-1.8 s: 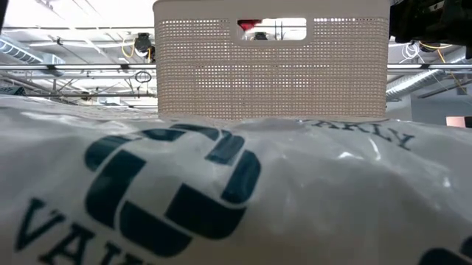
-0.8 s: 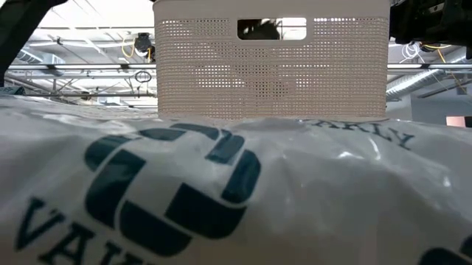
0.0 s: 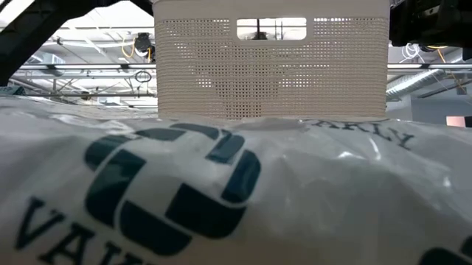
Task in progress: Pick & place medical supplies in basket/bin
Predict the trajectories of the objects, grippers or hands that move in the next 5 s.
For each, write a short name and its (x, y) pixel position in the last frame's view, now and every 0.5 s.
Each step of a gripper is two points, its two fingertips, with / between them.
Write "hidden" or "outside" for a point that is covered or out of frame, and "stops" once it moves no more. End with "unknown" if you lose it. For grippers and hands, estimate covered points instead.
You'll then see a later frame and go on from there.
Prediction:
robot's left gripper: (265, 153)/(265, 151) (257, 175)/(257, 174) (258, 176)/(258, 174) (260, 156)/(260, 155) (258, 98)/(259, 93) (235, 41)/(234, 34) (211, 50)/(210, 49) (188, 26)/(188, 26) (169, 23)/(169, 22) (165, 42)/(165, 42) (159, 44)/(159, 44)
robot's right gripper: (353, 33)/(353, 33) (352, 33)/(352, 33) (352, 33)/(352, 33) (353, 33)/(353, 33) (353, 33)/(353, 33) (352, 36)/(352, 36) (352, 36)/(352, 36) (352, 39)/(352, 39) (351, 41)/(351, 41) (351, 41)/(351, 41) (348, 47)/(348, 47)

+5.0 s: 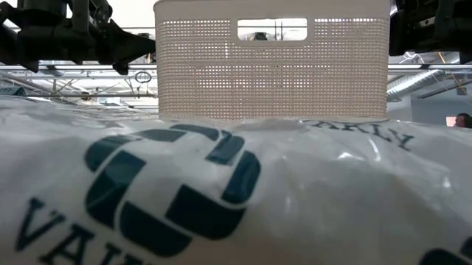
robot's right gripper: (348, 47)/(348, 47) (348, 45)/(348, 45) outside outside outside outside outside outside outside outside outside

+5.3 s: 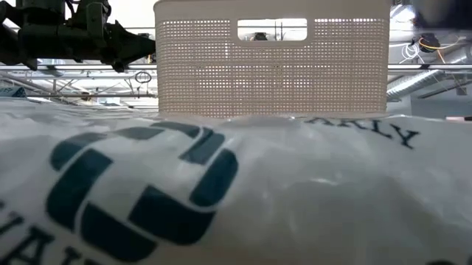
robot's left gripper: (161, 46)/(161, 44) (161, 49)/(161, 47) (161, 49)/(161, 47) (161, 49)/(161, 47) (161, 57)/(161, 55) (161, 58)/(161, 56) stops
robot's right gripper: outside outside outside outside outside outside outside (306, 19)/(305, 21) (279, 63)/(277, 64) (273, 118)/(271, 118) (279, 138)/(276, 137)

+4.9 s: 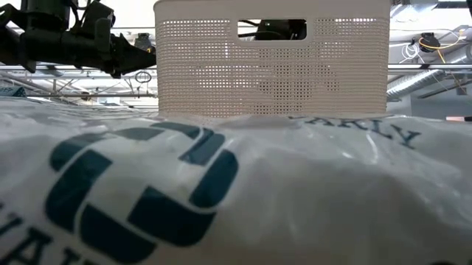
robot's right gripper: (279, 135)/(275, 135) (282, 154)/(278, 154) (282, 163)/(277, 163) (295, 181)/(290, 180) (288, 172)/(275, 168) (269, 126)/(260, 121) (263, 87)/(263, 86) (271, 19)/(271, 19) (304, 10)/(304, 10) (335, 25)/(335, 25) (347, 45)/(347, 45)

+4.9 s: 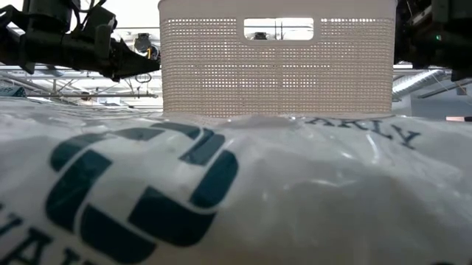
white Vakly plastic package: (227, 189) (227, 189) (227, 189) (227, 189) (227, 189) (227, 189) (227, 189) (227, 189) (227, 189) (230, 187) (219, 174)
robot's left gripper: (161, 66)/(161, 65) (161, 67)/(161, 66) (161, 67)/(161, 66) (151, 13)/(148, 10) outside outside outside outside (43, 44)/outside (95, 112)/outside (13, 127)/(5, 130)

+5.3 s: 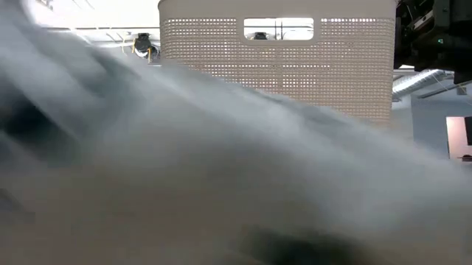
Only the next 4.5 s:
white Vakly plastic package: (203, 166) (186, 14) (159, 10) (131, 17) (107, 25) (119, 18) hidden hidden (232, 11) (238, 43)
robot's left gripper: (24, 17)/(23, 17) outside outside outside outside outside outside outside outside outside

